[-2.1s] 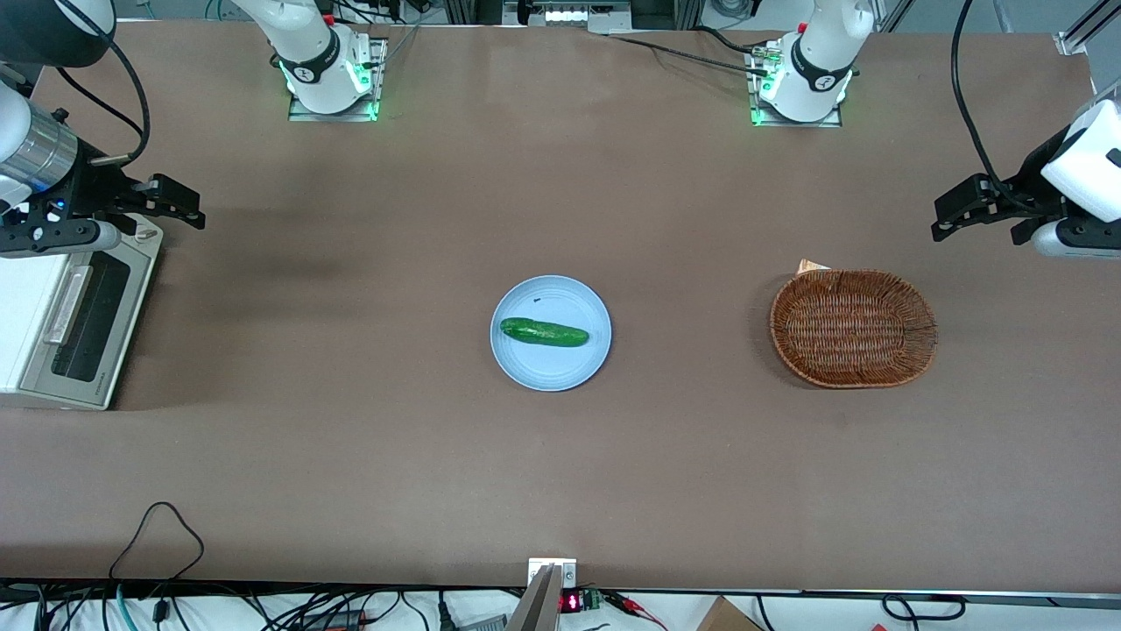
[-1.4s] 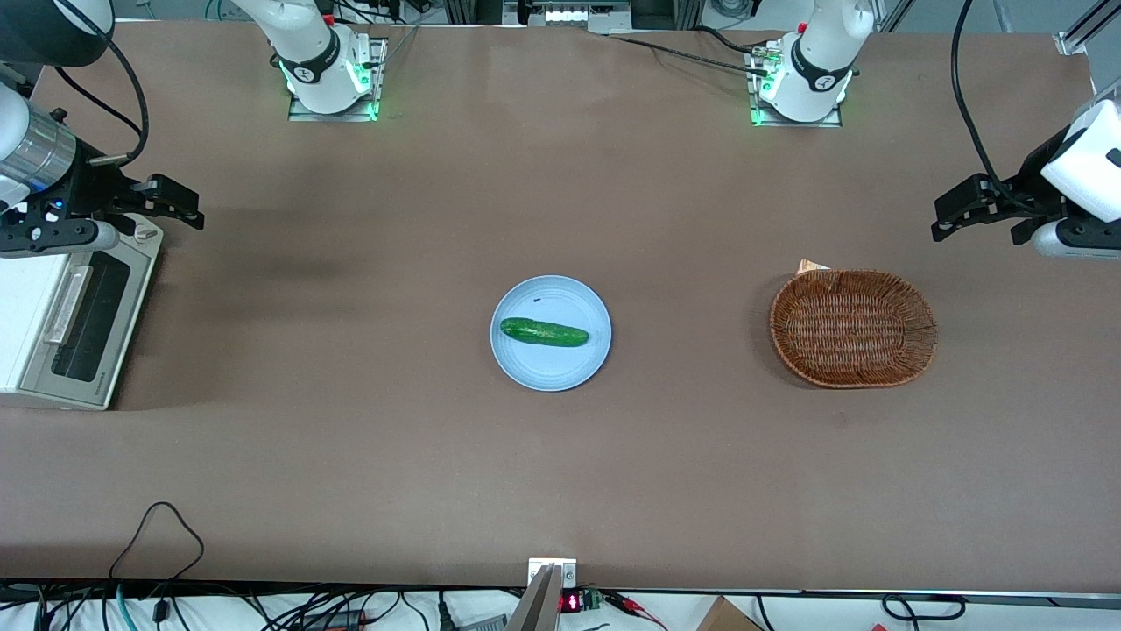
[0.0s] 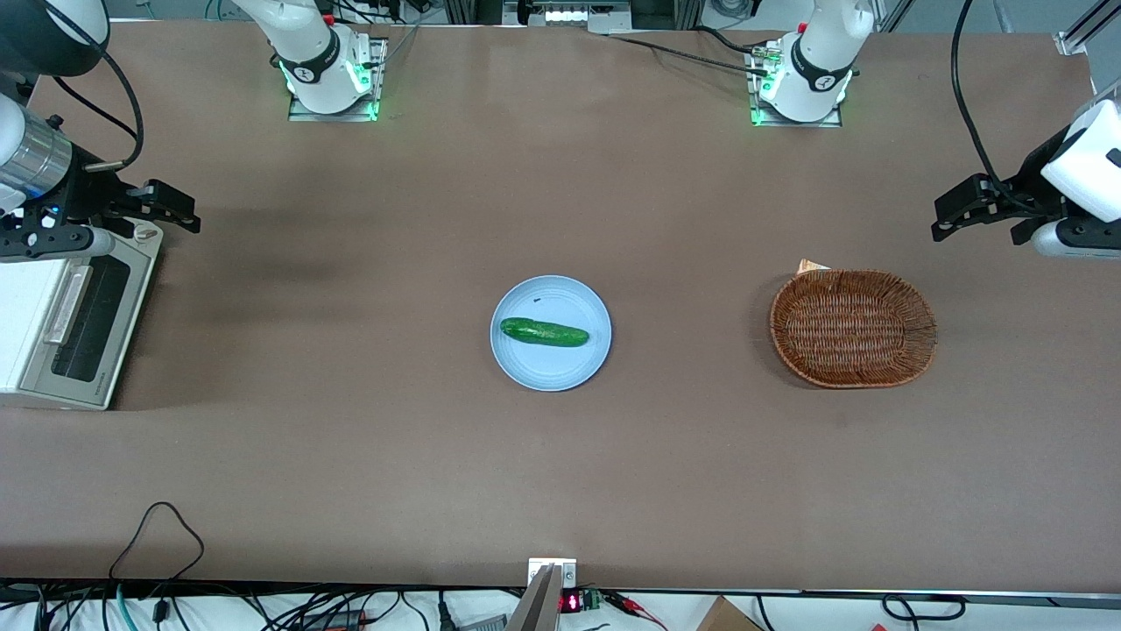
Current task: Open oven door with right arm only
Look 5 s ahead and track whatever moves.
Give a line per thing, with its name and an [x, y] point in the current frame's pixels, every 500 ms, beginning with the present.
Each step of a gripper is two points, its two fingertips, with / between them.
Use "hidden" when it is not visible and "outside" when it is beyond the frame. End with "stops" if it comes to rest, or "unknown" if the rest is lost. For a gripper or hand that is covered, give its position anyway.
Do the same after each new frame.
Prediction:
gripper: [133, 232]/[194, 227] [163, 233]/[183, 232] [166, 228]/[167, 228] [109, 234]/[110, 234] [73, 277]/[74, 277] [65, 303]/[66, 303] [65, 301]/[66, 301] [62, 306]/[62, 306] [59, 304]/[59, 305] [64, 305]/[65, 305] [69, 308]/[70, 308]

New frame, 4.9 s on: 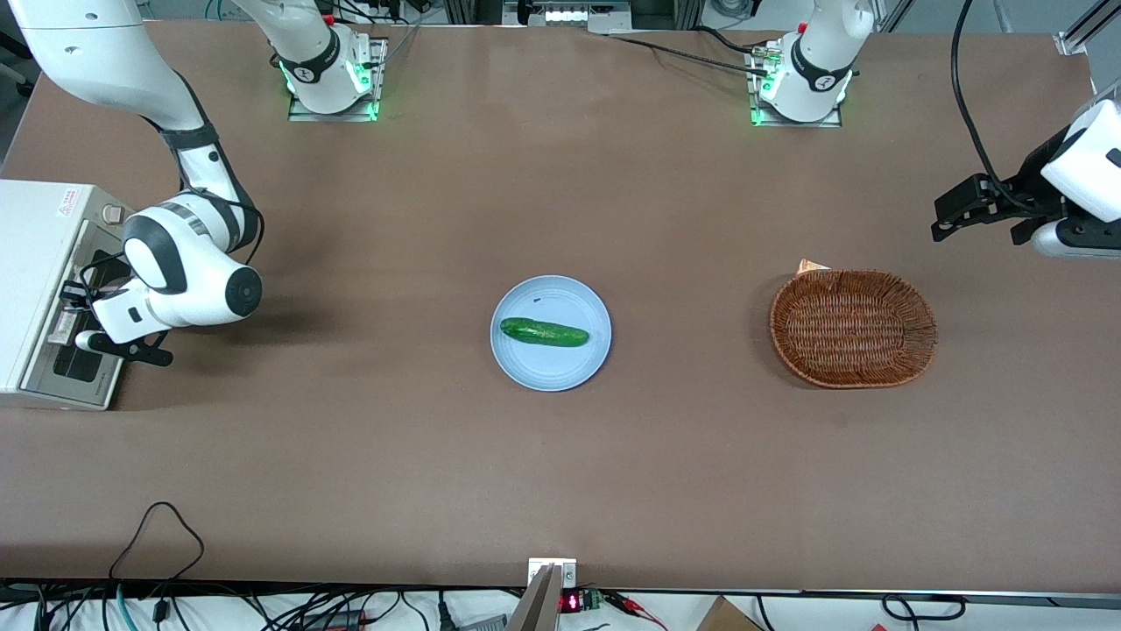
toaster oven door: [91, 321] [104, 321] [120, 324] [135, 327] [149, 331] [156, 333] [161, 334] stops
gripper: [68, 307]/[68, 307] [103, 313]/[104, 313] [153, 325]/[154, 325] [183, 333]/[183, 333] [199, 337]/[200, 337] [206, 337]/[207, 337] [218, 333]/[219, 333] [240, 325]/[240, 325] [226, 282]/[240, 286] [205, 261]/[260, 276] [144, 241]/[202, 257]

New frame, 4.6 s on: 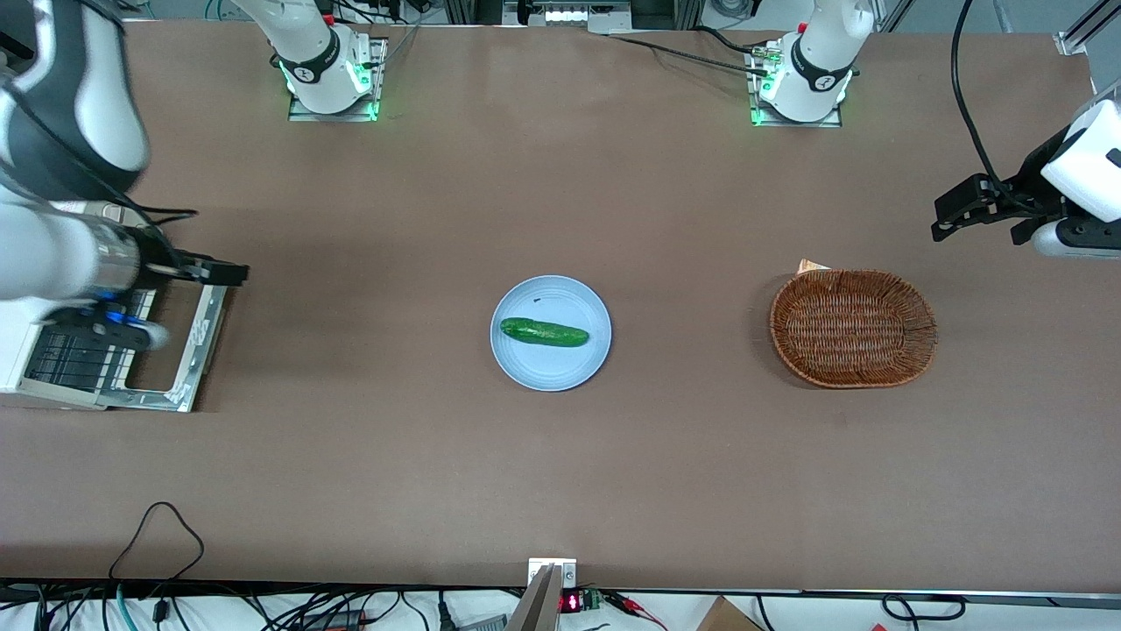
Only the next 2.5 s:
gripper: [185, 258]/[243, 272] [134, 239]/[192, 256] [137, 232]/[196, 244] [134, 230]/[194, 234] [133, 239]/[197, 235] [128, 240]/[191, 237]

